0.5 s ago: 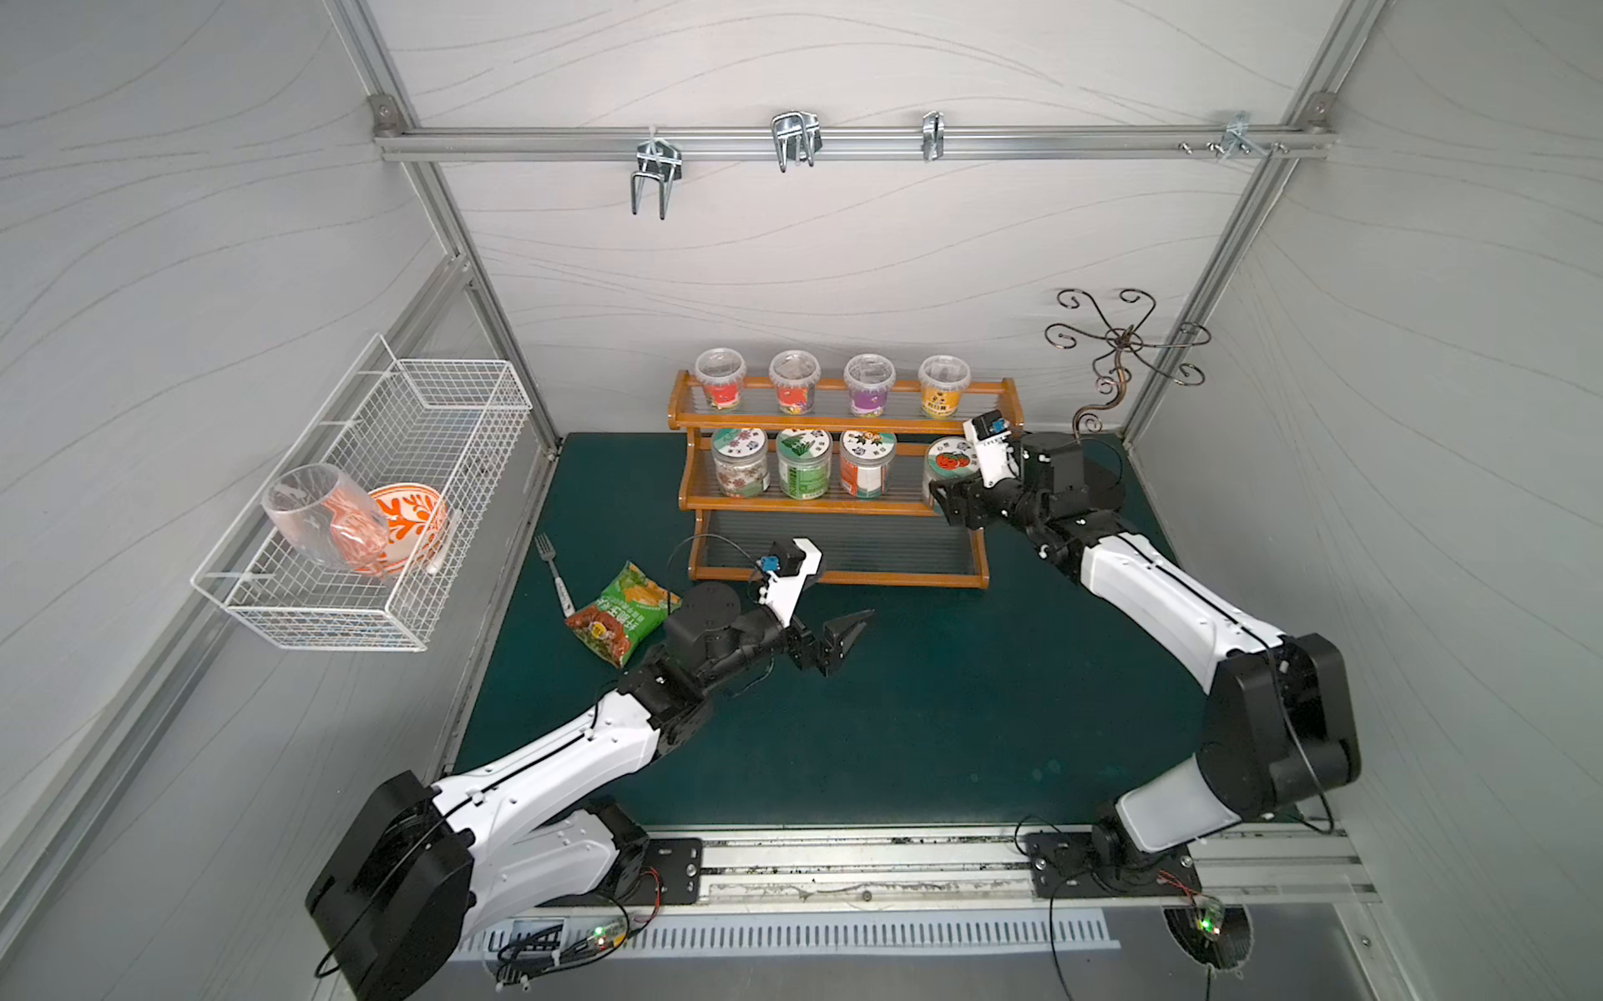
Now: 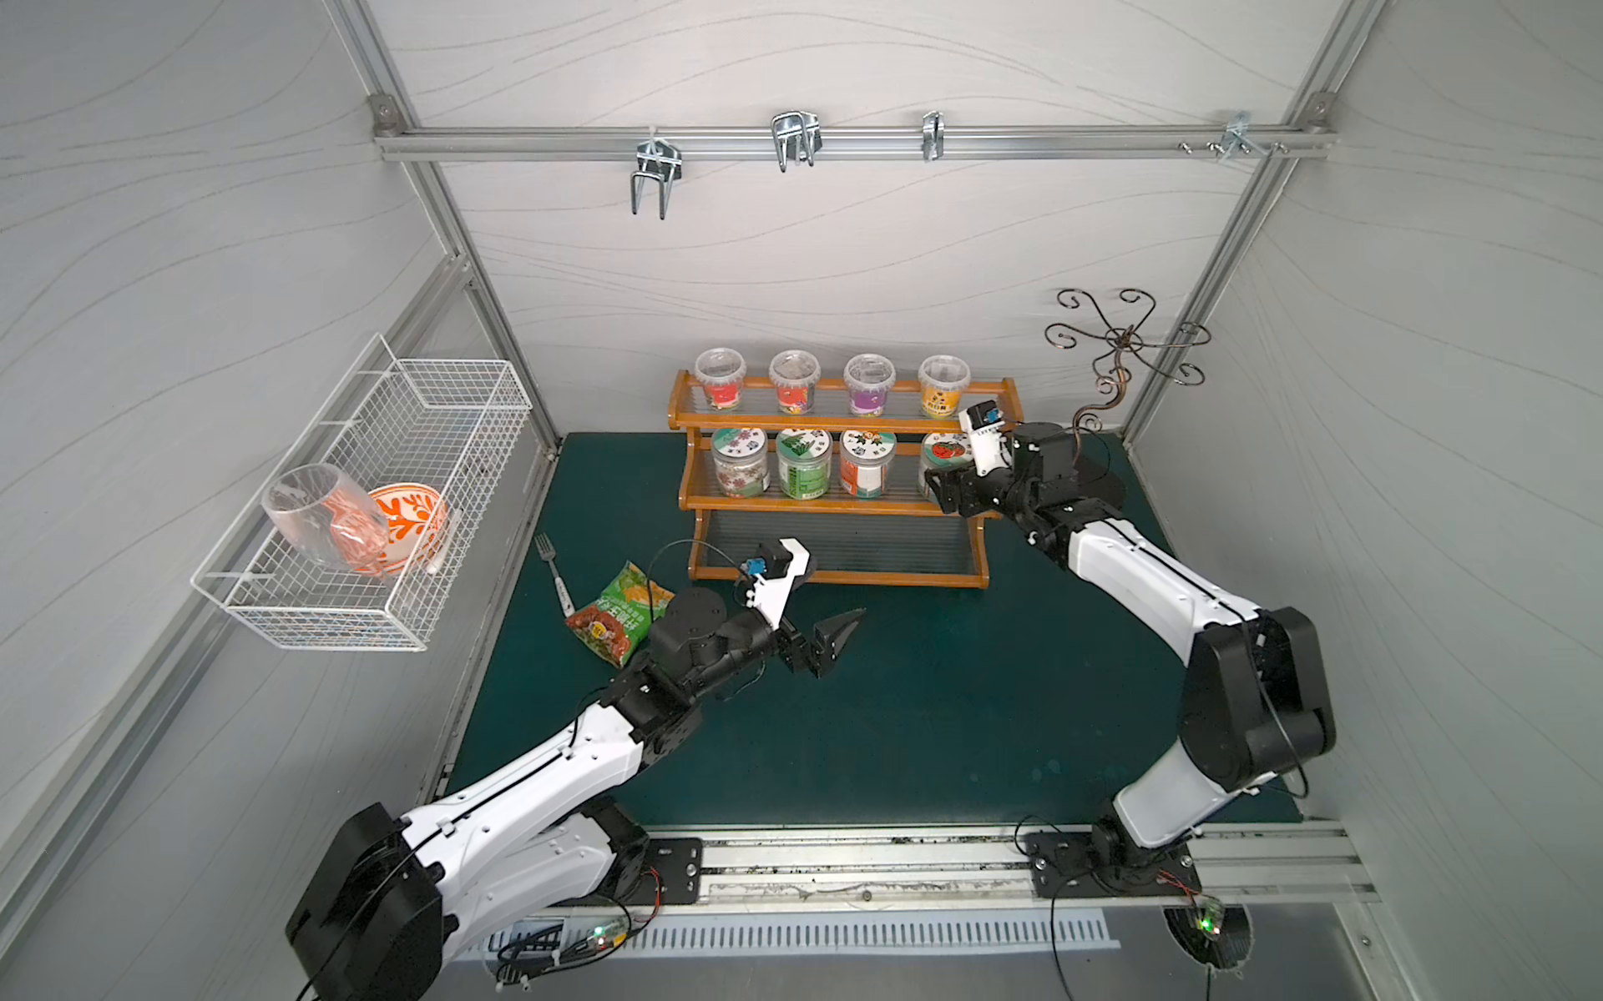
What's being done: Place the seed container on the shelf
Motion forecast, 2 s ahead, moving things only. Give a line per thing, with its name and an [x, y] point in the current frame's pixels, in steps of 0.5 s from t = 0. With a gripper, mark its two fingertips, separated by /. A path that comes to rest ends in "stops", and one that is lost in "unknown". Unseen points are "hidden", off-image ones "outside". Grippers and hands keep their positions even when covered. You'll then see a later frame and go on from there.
left gripper: [867, 608]/[827, 663] [857, 603]/[819, 661] [692, 614]/[729, 627] [564, 622]/[659, 601] [579, 616]/[671, 601]
right gripper: [924, 478]/[967, 463] [924, 480]/[969, 463] [983, 551]/[1005, 527] [1027, 607]/[1032, 577] [1017, 601]/[1019, 573]

